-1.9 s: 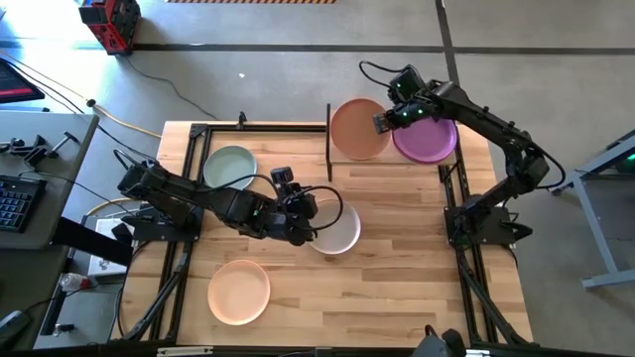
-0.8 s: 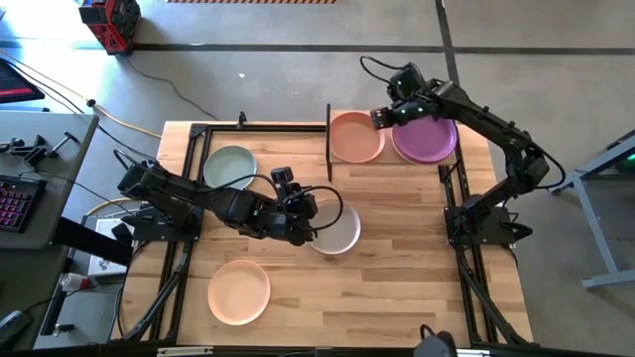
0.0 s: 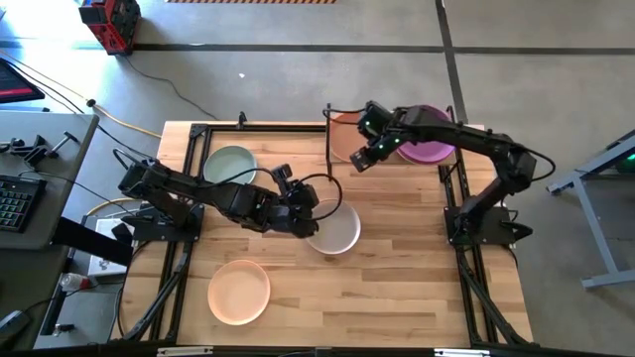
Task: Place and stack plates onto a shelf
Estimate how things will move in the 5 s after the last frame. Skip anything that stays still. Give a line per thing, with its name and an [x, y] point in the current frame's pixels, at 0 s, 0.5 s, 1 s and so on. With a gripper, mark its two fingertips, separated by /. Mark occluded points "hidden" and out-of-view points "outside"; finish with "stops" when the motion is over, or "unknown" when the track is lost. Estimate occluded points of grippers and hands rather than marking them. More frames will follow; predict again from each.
sage green plate: [230, 170] [230, 170] [230, 170] [230, 170] [230, 170] [230, 170] [230, 170] [230, 170] [229, 176] [240, 169] [263, 165]
robot's left gripper: [312, 187]/[315, 194] [312, 188]/[315, 196] [296, 186]/[299, 193] [267, 194]/[271, 200] [244, 194]/[249, 199] [239, 189]/[244, 193] [242, 186]/[247, 190] [237, 189]/[241, 192] [241, 197]/[241, 197] [244, 197]/[244, 197] [265, 191]/[265, 191]
robot's right gripper: [361, 161]/[365, 159] [366, 155]/[370, 152] [361, 148]/[365, 145] [356, 147]/[359, 143] [357, 158]/[360, 153] stops

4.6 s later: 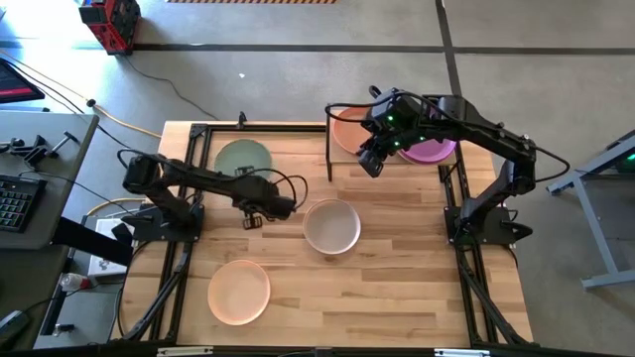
sage green plate: [243, 167] [267, 165] [292, 163] [296, 160] [300, 157] [306, 154] [309, 154] [311, 157] [323, 146] [336, 132] [355, 105]
robot's left gripper: [246, 194]/[246, 194] [269, 190]/[269, 191] [273, 188]/[273, 189] [274, 187]/[273, 187] [275, 176]/[275, 176] [282, 171]/[282, 171] [284, 172]/[284, 172] [289, 174]/[286, 176] [292, 163]/[291, 169] [291, 166]/[293, 172] [292, 174]/[294, 181]
robot's right gripper: [358, 154]/[361, 149] [356, 154]/[359, 149] [346, 152]/[349, 147] [340, 143]/[343, 138] [336, 146]/[340, 141] [335, 146]/[338, 142] [337, 144]/[337, 144] [340, 145]/[340, 145] [348, 138]/[348, 138] [361, 116]/[361, 116] [382, 95]/[382, 95]

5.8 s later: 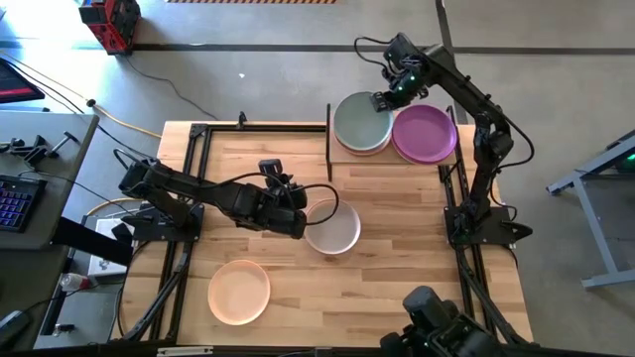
robot's left gripper: [292, 176]/[294, 183] [292, 175]/[294, 183] [292, 175]/[294, 183] [286, 194]/[290, 200] [259, 230]/[261, 237] [248, 247]/[247, 254] [246, 257]/[244, 263] [247, 257]/[245, 264] [252, 258]/[251, 265] [254, 259]/[252, 265] [255, 263]/[255, 264]
robot's right gripper: [387, 110]/[387, 110] [384, 112]/[385, 112] [382, 114]/[386, 113] [369, 151]/[372, 149] [360, 190]/[362, 186] [360, 196]/[362, 192] stops

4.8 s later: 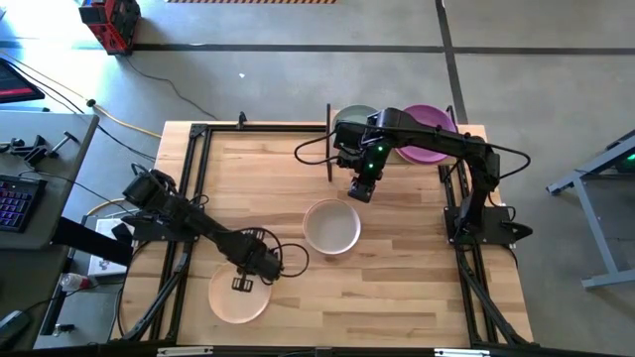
pale peach plate: [240, 291] hidden hidden hidden hidden [293, 160] [297, 160] [301, 162] [302, 164] [313, 152] [333, 124]
robot's left gripper: [254, 261]/[253, 265] [254, 255]/[254, 255] [252, 219]/[252, 219] [256, 187]/[256, 187] [250, 152]/[250, 152] [259, 144]/[259, 144] [271, 142]/[271, 142] [272, 144]/[273, 145] [272, 147]/[276, 152] [268, 135]/[274, 142] [263, 131]/[268, 138]
robot's right gripper: [359, 196]/[361, 191] [360, 196]/[362, 191] [361, 193]/[364, 184] [360, 203]/[362, 194] [326, 187]/[329, 177] [317, 156]/[323, 147] [319, 151]/[324, 145] [321, 149]/[322, 149] [323, 151]/[323, 150] [336, 148]/[337, 148] [359, 115]/[359, 115]

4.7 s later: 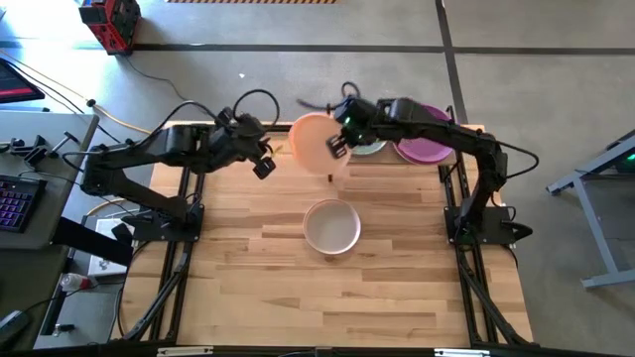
pale peach plate: [319, 143] [342, 112] [354, 112] [361, 114] [361, 118] [361, 122] [361, 125] [360, 128] stops
robot's right gripper: [345, 136]/[345, 136] [367, 105]/[367, 105] [383, 98]/[383, 98] [384, 110]/[384, 110] [384, 115]/[384, 115] [383, 116]/[384, 116] [382, 117]/[387, 116] [385, 118]/[390, 118] [378, 132]/[383, 131] [368, 136]/[374, 133] [371, 134]/[377, 131]

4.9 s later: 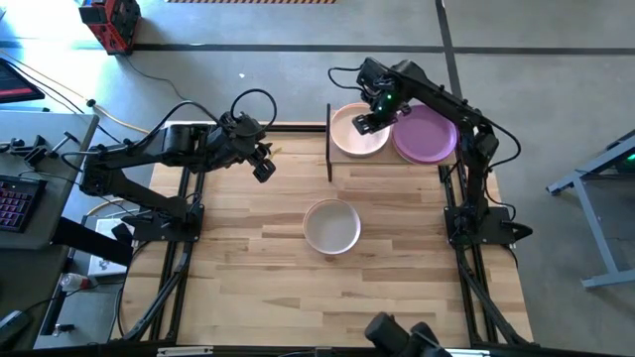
robot's left gripper: [266, 136]/[271, 143] [266, 136]/[271, 143] [266, 136]/[271, 143] [258, 142]/[263, 149] [254, 144]/[259, 150] [250, 162]/[254, 168] [250, 168]/[254, 174] [249, 168]/[253, 174] [248, 168]/[253, 174] [240, 169]/[245, 175] [241, 169]/[246, 175]
robot's right gripper: [371, 134]/[376, 131] [372, 135]/[378, 132] [370, 139]/[375, 137] [359, 156]/[364, 153] [343, 158]/[348, 154] [348, 212]/[353, 206] [356, 239]/[363, 234] [358, 234]/[365, 229] [364, 202]/[370, 197] [387, 196]/[393, 191] [379, 215]/[384, 216]

